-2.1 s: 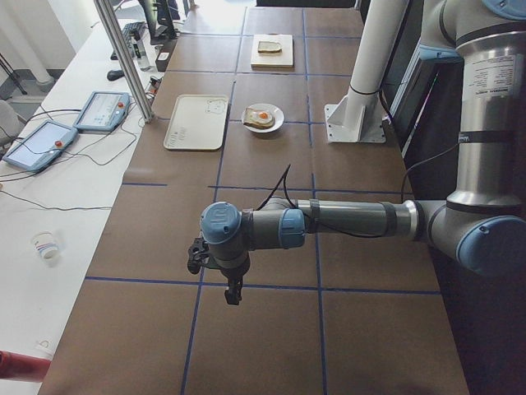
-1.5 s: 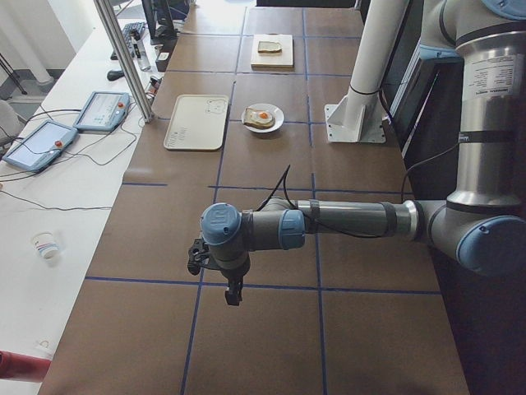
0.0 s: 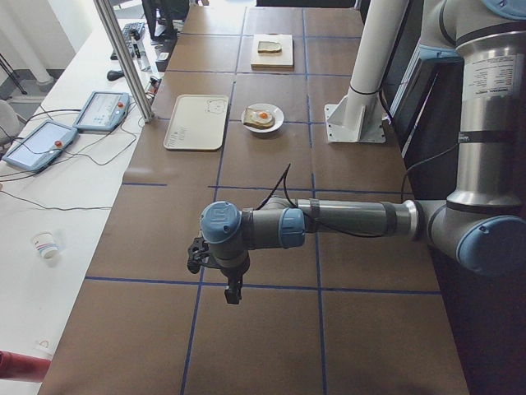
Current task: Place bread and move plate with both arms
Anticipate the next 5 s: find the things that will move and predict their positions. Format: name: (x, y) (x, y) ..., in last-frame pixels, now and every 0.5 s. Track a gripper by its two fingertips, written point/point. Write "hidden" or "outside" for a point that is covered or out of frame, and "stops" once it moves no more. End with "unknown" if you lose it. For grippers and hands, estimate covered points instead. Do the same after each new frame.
plain bread slice: (270, 47) (270, 47) (270, 47) (270, 47) (270, 47) (270, 47) (270, 47) (270, 47) (269, 47) (268, 47) (258, 50)
robot's right gripper: (259, 2)/outside (261, 19)/(263, 13) (264, 36)/(265, 30) (264, 45)/(265, 39) (263, 47)/(265, 42) (266, 47)/(267, 42) (267, 47)/(268, 43) (267, 46)/(267, 45) (267, 46)/(267, 45) (266, 44)/(266, 43) (263, 33)/(263, 33)

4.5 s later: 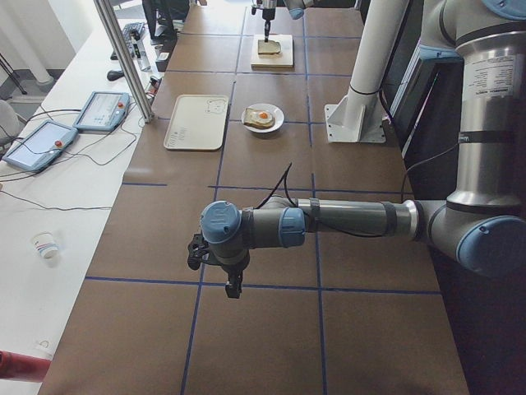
plain bread slice: (269, 47) (259, 50) (249, 53) (240, 56) (256, 88) (264, 106) (263, 110) stops
robot's left gripper: (239, 291)/(244, 261) (239, 291)/(244, 261) (239, 291)/(244, 260) (239, 290)/(243, 260) (239, 291)/(243, 260) (239, 292)/(244, 262) (239, 292)/(244, 261) (239, 291)/(243, 261) (234, 284)/(240, 254) (225, 250)/(231, 222) (229, 212)/(232, 186)
robot's right gripper: (266, 44)/(266, 44) (264, 34)/(264, 34) (248, 26)/(248, 26) (237, 48)/(237, 48) (255, 89)/(255, 89) (264, 104)/(264, 104) (264, 105)/(264, 105) (261, 106)/(261, 106) (253, 99)/(256, 98) (242, 76)/(246, 72) (241, 54)/(241, 45)

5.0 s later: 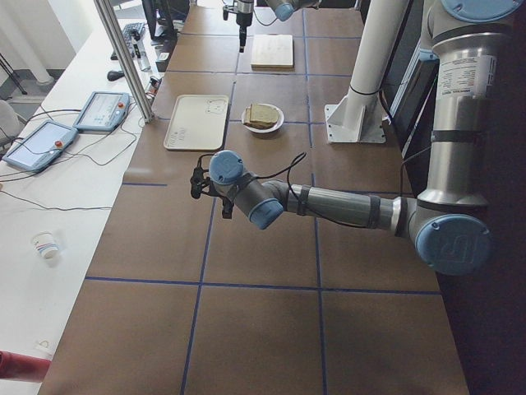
plain bread slice: (263, 114) (263, 114) (263, 114) (263, 114) (263, 114) (263, 114) (263, 113) (262, 111) (260, 108) (257, 104) (254, 101)
white round plate: (263, 118) (263, 118) (263, 118) (263, 118) (263, 118) (263, 118) (263, 118) (262, 116) (261, 113) (259, 109) (257, 105)
toast with fried egg: (259, 118) hidden hidden hidden (259, 118) (259, 118) (259, 118) (259, 116) (257, 113) (255, 110) (252, 106)
robot's left gripper: (229, 210)/(231, 185) (226, 175)/(225, 152) (242, 149)/(237, 128) (259, 135)/(253, 117) (264, 132)/(260, 119) (266, 137)/(262, 125) (267, 135)/(263, 123) (267, 134)/(263, 123) (266, 132)/(263, 125) (264, 123)/(264, 122) (261, 113)/(261, 112)
robot's right gripper: (241, 53)/(241, 44) (246, 32)/(244, 24) (254, 17)/(252, 10) (256, 14)/(254, 8) stops

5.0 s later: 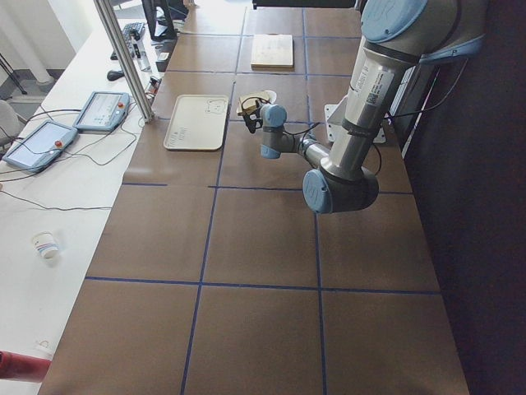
plain bread slice: (254, 100) (239, 91) (220, 98) (200, 106) (198, 109) stops
white round plate: (256, 105) (242, 95) (223, 102) (202, 112) (200, 114) stops
toast with fried egg: (252, 106) (238, 97) (218, 104) (197, 113) (195, 115) stops
robot's left gripper: (261, 113)/(260, 112) (248, 104)/(248, 103) (220, 109)/(220, 108) (209, 118)/(208, 117) (208, 122)/(206, 118) (208, 139)/(199, 123) (205, 159)/(201, 140) (191, 195)/(195, 176) (193, 248)/(202, 225) (223, 292)/(231, 263) (248, 292)/(253, 262)
robot's right gripper: (255, 12)/(254, 6) (255, 10)/(254, 5) (255, 10)/(254, 4) (254, 10)/(253, 4) (254, 10)/(253, 4) (255, 10)/(253, 4) (255, 10)/(254, 4) (256, 10)/(254, 4) (259, 6)/(258, 1) (264, 5)/outside (266, 6)/(266, 0)

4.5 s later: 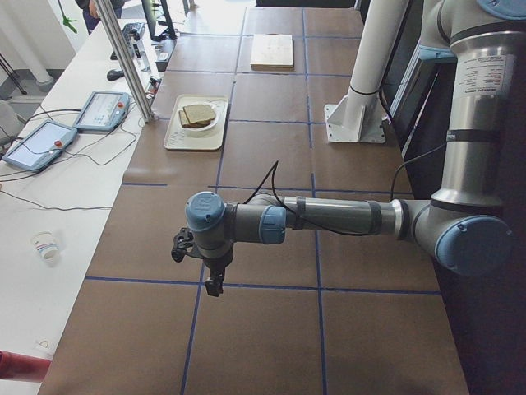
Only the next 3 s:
robot's left gripper: (220, 291)/(229, 262) (247, 293)/(252, 263) stops

